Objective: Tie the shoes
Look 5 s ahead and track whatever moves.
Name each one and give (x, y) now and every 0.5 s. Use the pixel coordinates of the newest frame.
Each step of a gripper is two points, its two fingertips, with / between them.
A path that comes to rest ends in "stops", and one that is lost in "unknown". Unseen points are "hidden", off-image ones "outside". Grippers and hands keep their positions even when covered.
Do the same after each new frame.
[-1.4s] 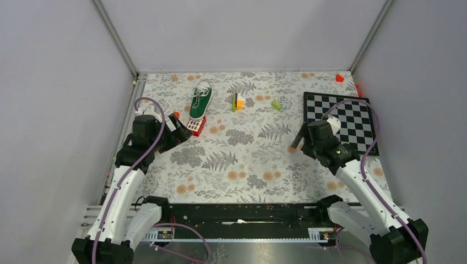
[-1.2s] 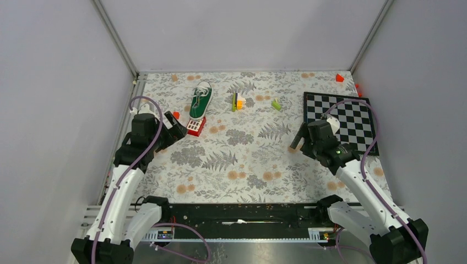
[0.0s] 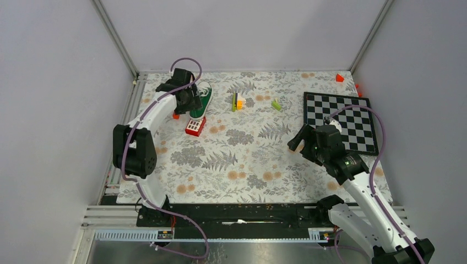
green sneaker with white laces: (201, 101) (210, 113) (220, 125) (230, 138) (239, 150) (242, 153) stops
multicoloured toy brick stack: (238, 102) (244, 104) (250, 106) (255, 108) (261, 110) stops
robot's left gripper: (185, 113)/(198, 109) (193, 109)/(195, 108) (208, 101)/(208, 100) (220, 142)/(220, 142) (240, 168)/(257, 167) (225, 136)/(235, 134) (209, 156)/(221, 150) (210, 158)/(221, 152) (220, 159)/(231, 151) (232, 149)/(233, 148) (215, 144)/(215, 144)
robot's right gripper: (289, 143)/(306, 153) (288, 144)/(305, 153) (288, 145)/(305, 154) (288, 148)/(306, 157) (284, 152)/(301, 161) (273, 158)/(289, 165) (246, 162)/(258, 163) (243, 163)/(251, 163) (244, 166)/(248, 166) (247, 166)/(247, 166) (242, 153)/(259, 154)

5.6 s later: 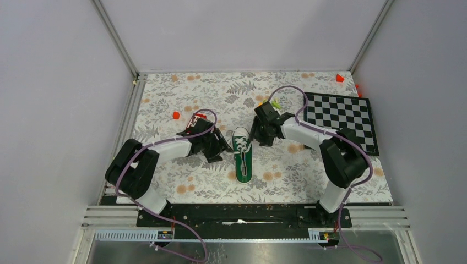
green sneaker with white laces: (243, 155) (242, 155) (242, 155) (243, 155) (246, 160) (250, 165) (246, 167) stops
robot's left gripper: (222, 158)/(232, 151) (228, 154)/(228, 154) (217, 144)/(217, 144) (211, 144)/(211, 144) (211, 147)/(211, 147) (207, 133)/(207, 133) (210, 152)/(210, 152) (210, 151)/(210, 151) (212, 152)/(212, 152) stops
robot's right gripper: (249, 140)/(260, 144) (248, 142)/(252, 143) (258, 143)/(258, 143) (266, 137)/(266, 137) (276, 152)/(276, 152) (274, 147)/(274, 147) (277, 174)/(286, 179) (270, 156)/(281, 157) (278, 158)/(278, 158) (290, 160)/(302, 163) (252, 170)/(267, 171)

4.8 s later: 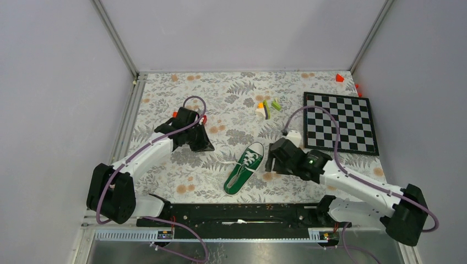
robot's left gripper: (213, 149)/(213, 149) (213, 148)/(213, 148) (213, 148)/(213, 148) (214, 156)/(214, 156) (213, 153)/(214, 153) (214, 146)/(214, 146) (214, 147)/(214, 147) (214, 144)/(214, 144) (216, 141)/(216, 141) (222, 139)/(222, 139) (232, 140)/(232, 140)
robot's right gripper: (266, 165)/(281, 167) (234, 174)/(249, 174) (238, 174)/(242, 174) (245, 165)/(245, 165) (241, 161)/(256, 156) (285, 167)/(296, 174) (279, 159)/(286, 165) (273, 150)/(273, 150) (239, 118)/(239, 118) (231, 131)/(231, 131) (239, 140)/(239, 140)

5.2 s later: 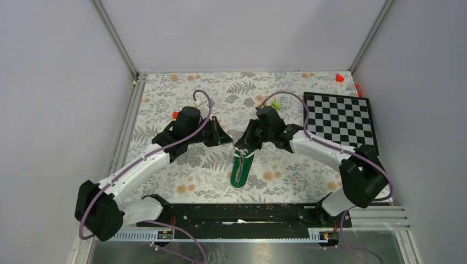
robot's left gripper: (232, 140)/(232, 140) (236, 139)/(237, 139) (240, 139)/(240, 139) (237, 138)/(244, 138) (217, 128)/(232, 128) (208, 152)/(224, 149) (212, 156)/(221, 154) (213, 167)/(226, 159) (224, 175)/(233, 158) (230, 168)/(235, 152) (233, 148)/(233, 148)
robot's right gripper: (236, 145)/(236, 145) (227, 147)/(227, 147) (231, 158)/(231, 158) (230, 154)/(230, 154) (229, 155)/(229, 155) (231, 156)/(231, 156) (233, 155)/(233, 155) (253, 133)/(253, 133) (268, 138)/(268, 138) (270, 141)/(270, 141) (269, 146)/(285, 153)

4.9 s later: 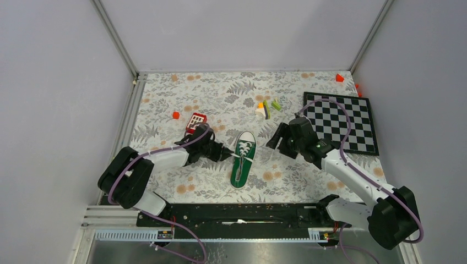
robot's left gripper: (232, 154)/(232, 152) (232, 148)/(232, 147) (229, 149)/(230, 149) (229, 150)/(229, 150) (229, 150)/(230, 150) (230, 150)/(230, 150) (235, 151)/(235, 151) (235, 150)/(235, 150) (239, 148)/(239, 148) stops
robot's right gripper: (268, 144)/(279, 150) (270, 161)/(278, 172) (254, 154)/(255, 167) (255, 155)/(256, 165) (255, 158)/(256, 162) (258, 157)/(258, 157) (250, 137)/(250, 137) (245, 142)/(250, 144) (249, 150)/(262, 154) (252, 151)/(258, 152) (252, 145)/(254, 146)

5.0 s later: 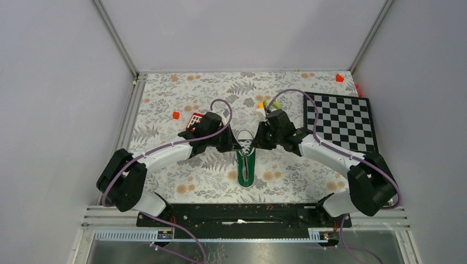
robot's left gripper: (241, 148)/(241, 148) (241, 149)/(241, 148) (242, 148)/(242, 148) (241, 150)/(241, 150) (244, 150)/(245, 150) (243, 146)/(249, 146) (218, 127)/(236, 123) (211, 157)/(226, 150) (229, 158)/(237, 155) (232, 151)/(232, 151) (230, 150)/(230, 149)
robot's right gripper: (251, 145)/(254, 145) (250, 144)/(250, 144) (243, 148)/(243, 148) (238, 150)/(238, 150) (237, 154)/(237, 154) (237, 150)/(237, 150) (232, 155)/(232, 155) (235, 157)/(235, 157) (236, 159)/(236, 159) (237, 159)/(237, 159) (242, 158)/(242, 158)

